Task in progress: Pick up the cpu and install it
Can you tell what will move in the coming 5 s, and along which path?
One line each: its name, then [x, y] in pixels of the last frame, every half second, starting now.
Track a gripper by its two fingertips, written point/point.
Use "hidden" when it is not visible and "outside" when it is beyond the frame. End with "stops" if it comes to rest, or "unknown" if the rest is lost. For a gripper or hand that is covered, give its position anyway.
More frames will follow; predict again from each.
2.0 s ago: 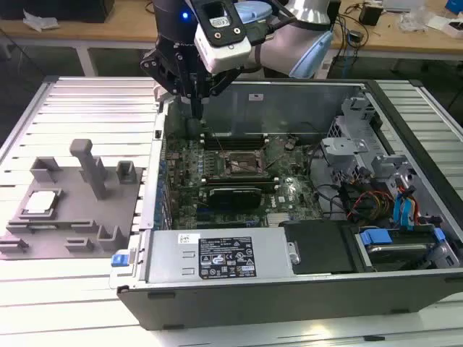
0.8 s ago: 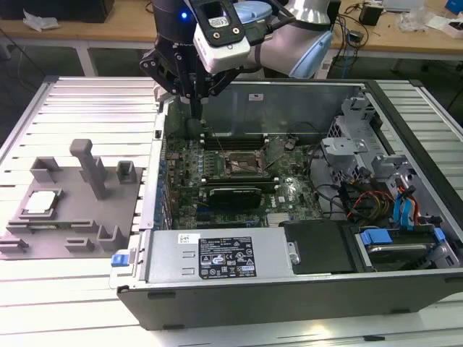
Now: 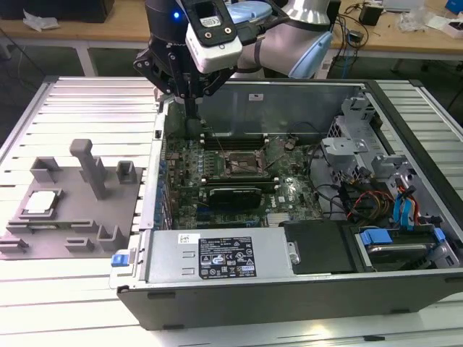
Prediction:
gripper: [193, 119]/[193, 119] [191, 119]/[190, 119] [189, 119]/[188, 119] [185, 119]/[184, 119] [180, 119]/[180, 119] [175, 119]/[174, 119] [168, 119]/[168, 119] [164, 119]/[164, 119] [159, 119]/[159, 119] [151, 120]/[151, 120] [141, 120]/[140, 120]

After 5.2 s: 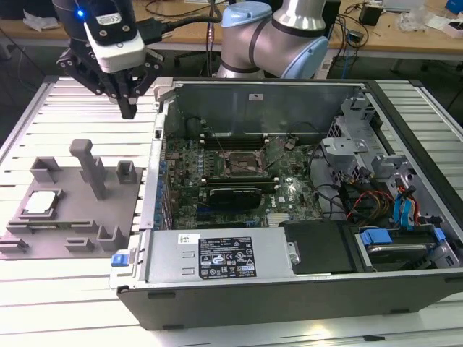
gripper: [134, 120]/[134, 120] [123, 120]/[123, 120] [112, 121]/[112, 121] [101, 121]/[101, 121] [93, 122]/[93, 122] [85, 124]/[85, 124] [72, 131]/[72, 131] [64, 136]/[64, 136] [59, 141]/[58, 141] [53, 147]/[53, 147] [50, 151]/[49, 151]

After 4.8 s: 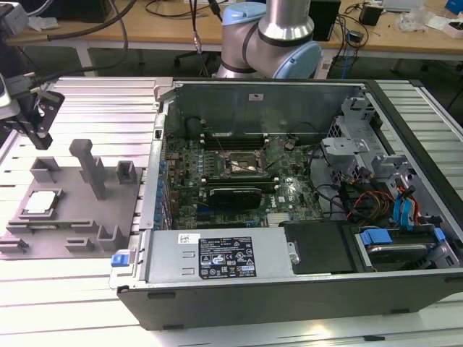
gripper: [51, 150]/[51, 150] [48, 153]/[48, 153] [45, 156]/[45, 156] [43, 161]/[42, 161] [42, 163]/[42, 163] [42, 163]/[41, 163] [42, 163]/[41, 163] [40, 163]/[40, 163] [35, 164]/[35, 164] [26, 166]/[26, 166] [16, 168]/[16, 168]

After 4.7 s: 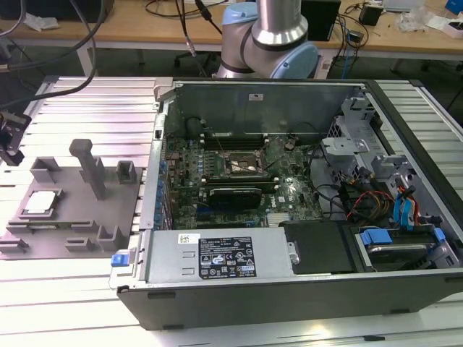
gripper: [23, 166]/[23, 166] [13, 168]/[13, 168] [7, 170]/[7, 170] [6, 175]/[6, 175] [10, 185]/[10, 185] [18, 190]/[17, 190] [30, 195]/[29, 195] [35, 198]/[35, 198] [41, 201]/[41, 201] [42, 202]/[42, 202] [47, 202]/[37, 202]

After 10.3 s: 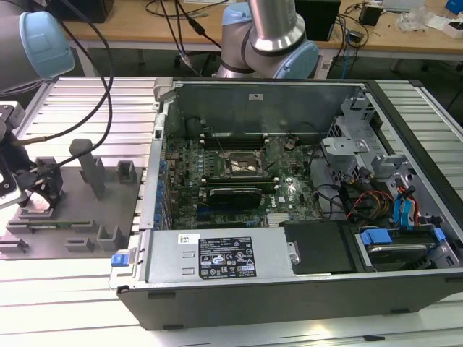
square silver CPU: [40, 201] [39, 200] [38, 199] [37, 198] [36, 197] [32, 193] [27, 188] [24, 182] [20, 177] [17, 171] [12, 166]
gripper: [59, 205]/[32, 206] [58, 205]/[34, 206] [58, 205]/[34, 206] [56, 203]/[32, 204] [55, 201]/[30, 202] [52, 197]/[27, 198] [48, 192]/[23, 193] [45, 187]/[19, 188] [41, 180]/[14, 181] [38, 175]/[11, 176] [34, 169]/[6, 170]

